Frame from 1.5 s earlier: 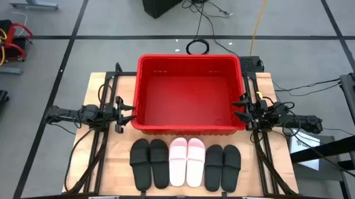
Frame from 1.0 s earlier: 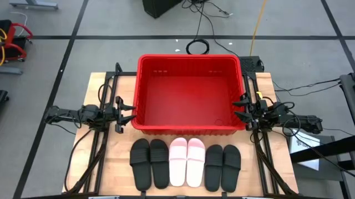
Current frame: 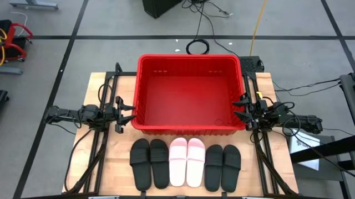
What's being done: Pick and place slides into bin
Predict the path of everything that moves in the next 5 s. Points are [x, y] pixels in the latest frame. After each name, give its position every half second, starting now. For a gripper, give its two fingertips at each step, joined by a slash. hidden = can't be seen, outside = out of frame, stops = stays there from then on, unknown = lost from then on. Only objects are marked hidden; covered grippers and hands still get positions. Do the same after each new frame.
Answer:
robot's left gripper: [137, 109]/[137, 117] [137, 109]/[137, 117] [137, 109]/[137, 117] [137, 109]/[137, 117] [137, 109]/[137, 117] [137, 109]/[137, 117] [137, 109]/[137, 117] [137, 109]/[137, 117] [137, 109]/[135, 115] [135, 110]/[133, 115] [121, 100]/[118, 106]
robot's right gripper: [231, 113]/[230, 106] [231, 113]/[230, 106] [231, 113]/[230, 106] [231, 113]/[230, 106] [230, 114]/[229, 106] [230, 114]/[229, 106] [230, 114]/[229, 106] [230, 114]/[229, 106] [235, 111]/[233, 104] [236, 111]/[233, 104] [253, 105]/[248, 97]

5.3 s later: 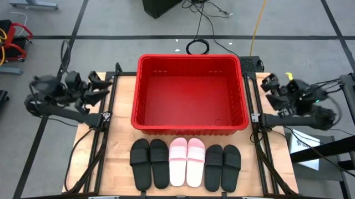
robot's left gripper: [114, 83]/[112, 91] [111, 64]/[109, 74] [116, 55]/[113, 66] [121, 55]/[119, 65] [122, 54]/[119, 62] [135, 59]/[131, 65] [136, 64]/[128, 73] [135, 69]/[127, 78] [138, 74]/[131, 84] [140, 78]/[133, 87] [143, 87]/[139, 97]
robot's right gripper: [266, 94]/[261, 85] [274, 71]/[268, 60] [256, 60]/[249, 49] [244, 53]/[238, 42] [235, 51]/[229, 43] [222, 53]/[213, 49] [283, 66]/[266, 54] [276, 112]/[256, 99] [224, 154]/[210, 141] [208, 167]/[199, 155] outside/[217, 191]

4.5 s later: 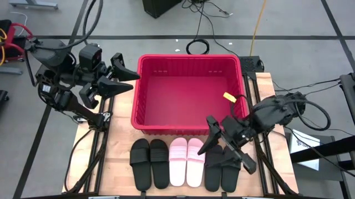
black slide sandal: [231, 168] [231, 168] [231, 168] [231, 168] [231, 168] [231, 168] [231, 168] [229, 164] [227, 153] [224, 143] [220, 114]
robot's left gripper: [140, 78]/[133, 87] [143, 87]/[139, 97] [143, 86]/[139, 96] [144, 79]/[142, 89] [143, 73]/[143, 82] [143, 72]/[143, 81] [143, 72]/[143, 81] [143, 72]/[143, 82] [143, 73]/[143, 82] [143, 73]/[143, 83] [137, 70]/[137, 80]
robot's right gripper: [208, 167]/[199, 155] outside/[217, 191] [217, 185]/[219, 175] [226, 177]/[228, 169] [226, 177]/[230, 170] [227, 168]/[232, 163] [228, 162]/[233, 157] [229, 163]/[230, 162] [235, 162]/[235, 162] [222, 151]/[222, 151] [226, 93]/[226, 93]

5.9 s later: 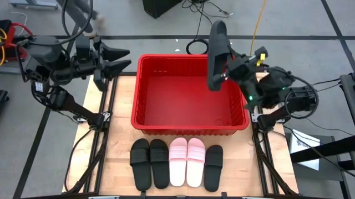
black slide sandal: [218, 56] [219, 59] [220, 62] [221, 65] [222, 75] [222, 88] [223, 95] [223, 100] [222, 96] [222, 89] [223, 89]
robot's left gripper: [130, 52]/[132, 60] [133, 48]/[136, 55] stops
robot's right gripper: [229, 47]/[229, 47] [260, 21]/[260, 21] [224, 43]/[224, 43] [222, 53]/[222, 53] [223, 61]/[223, 61] [222, 76]/[222, 76] [222, 85]/[222, 85] [221, 91]/[221, 90] [219, 84]/[219, 84] [219, 80]/[219, 80] [222, 85]/[222, 85]

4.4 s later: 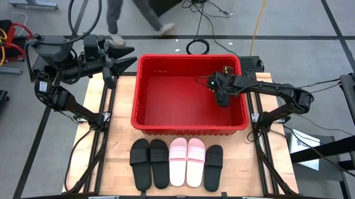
black slide sandal: [222, 89] [223, 89] [223, 89] [223, 90] [224, 91] [224, 92] [224, 93] [224, 94] stops
robot's left gripper: [134, 49]/[137, 58] [134, 49]/[137, 58] [136, 50]/[139, 58] [136, 50]/[139, 58] [136, 50]/[139, 58] [137, 50]/[139, 58] [137, 51]/[139, 59] [137, 52]/[140, 60] [138, 55]/[140, 64] stops
robot's right gripper: [220, 80]/[220, 80] [223, 87]/[223, 86] [222, 81]/[222, 81] [221, 82]/[221, 82] [221, 84]/[221, 84] [221, 85]/[222, 84] [220, 88]/[222, 84] [224, 88]/[226, 83] [222, 93]/[225, 88] [224, 91]/[227, 86] [227, 88]/[230, 83]

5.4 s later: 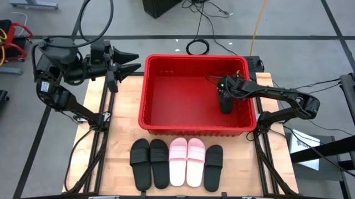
robot's left gripper: [138, 56]/[140, 64] [138, 56]/[140, 65] [138, 58]/[140, 66] [136, 60]/[138, 70] [136, 63]/[137, 72] [134, 63]/[133, 72] [131, 74]/[127, 85] [130, 77]/[126, 88] [131, 77]/[127, 89] [133, 77]/[130, 88] [133, 77]/[130, 88]
robot's right gripper: [224, 87]/[228, 83] [207, 82]/[211, 78] [219, 57]/[218, 55] [250, 77]/[244, 71] [258, 92]/[252, 82] [273, 120]/[264, 107] [237, 159]/[231, 146] [228, 168]/[227, 157] [217, 179]/[217, 170] [219, 174]/[219, 167] [217, 174]/[217, 168]

